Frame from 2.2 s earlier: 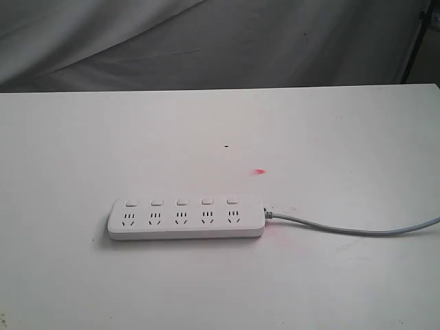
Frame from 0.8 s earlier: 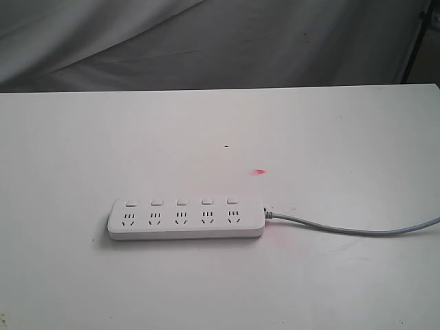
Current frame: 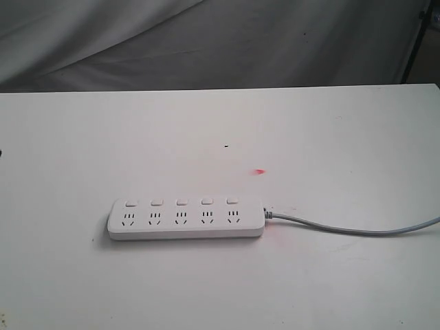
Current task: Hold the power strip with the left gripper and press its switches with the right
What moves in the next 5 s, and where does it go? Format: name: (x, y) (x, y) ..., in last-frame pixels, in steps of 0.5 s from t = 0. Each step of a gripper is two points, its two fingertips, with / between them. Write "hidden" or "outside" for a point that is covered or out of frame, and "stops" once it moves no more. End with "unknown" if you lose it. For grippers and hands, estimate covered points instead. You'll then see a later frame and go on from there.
robot's left gripper: (30, 171)/(30, 171) (86, 176)/(86, 176) (127, 205)/(126, 209) (137, 187)/(134, 234) (150, 195)/(142, 246) (155, 199)/(146, 248) (163, 201)/(154, 248) (164, 209)/(155, 255) (169, 218)/(159, 265) stops

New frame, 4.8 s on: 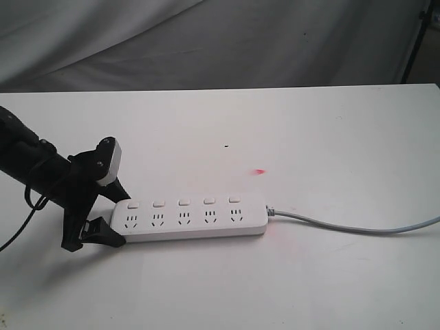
robot's right gripper: outside outside outside outside outside outside (349, 173)/(349, 173) (221, 145)/(221, 145) (168, 154)/(168, 154) (141, 175)/(141, 175) (136, 187)/(138, 181)

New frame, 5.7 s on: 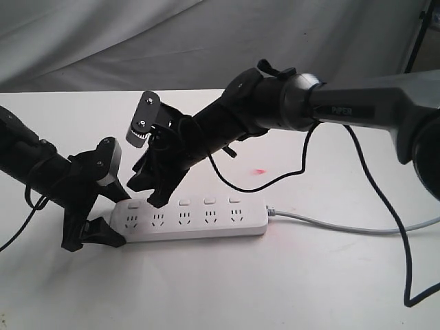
robot's right gripper: (127, 189)/(133, 173) (120, 200)/(126, 184) (122, 205)/(128, 189) (122, 205)/(127, 188) (124, 206)/(129, 189) (126, 206)/(130, 189) (127, 207)/(130, 190) (125, 209)/(129, 192) (124, 195)/(127, 178) (145, 184)/(147, 168) (152, 199)/(154, 183)

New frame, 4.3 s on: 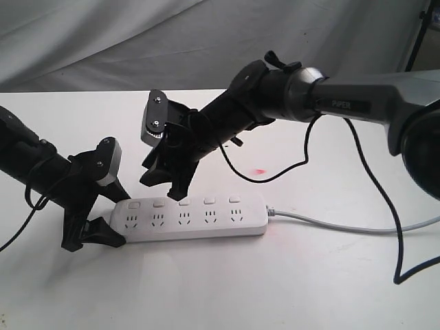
robot's right gripper: (139, 184)/(142, 168) (148, 190)/(150, 174) (154, 202)/(156, 186) (152, 202)/(154, 185) (155, 204)/(157, 188) (153, 206)/(155, 189) (153, 208)/(155, 192) (151, 206)/(154, 189) (164, 194)/(166, 177) (181, 195)/(183, 179) (175, 199)/(177, 182)

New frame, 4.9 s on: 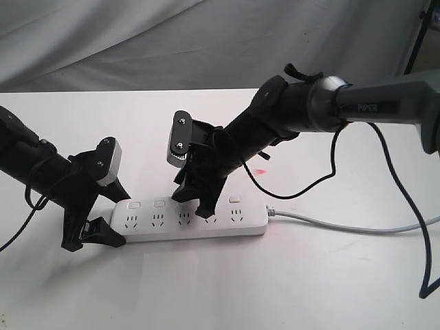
robot's right gripper: (174, 199)/(177, 183) (176, 200)/(179, 184) (178, 203)/(180, 187) (178, 207)/(180, 191) (180, 212)/(182, 196) (176, 205)/(179, 190) (195, 191)/(196, 174) (204, 196)/(204, 180) (204, 194)/(205, 179) (203, 200)/(205, 185) (205, 201)/(206, 186)

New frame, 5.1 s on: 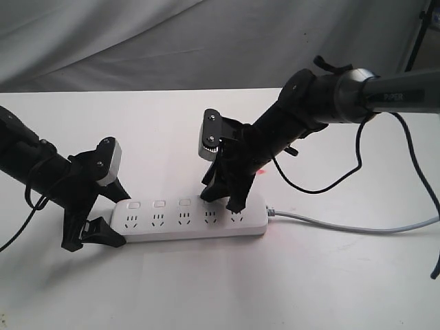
robot's right gripper: (205, 202)/(206, 187) (203, 207)/(205, 193) (208, 186)/(209, 170) (232, 185)/(234, 170) (228, 193)/(230, 178) (226, 198)/(228, 183) (228, 197)/(230, 182) (229, 201)/(231, 186) (227, 204)/(229, 189) (231, 206)/(233, 191) (228, 201)/(231, 187)

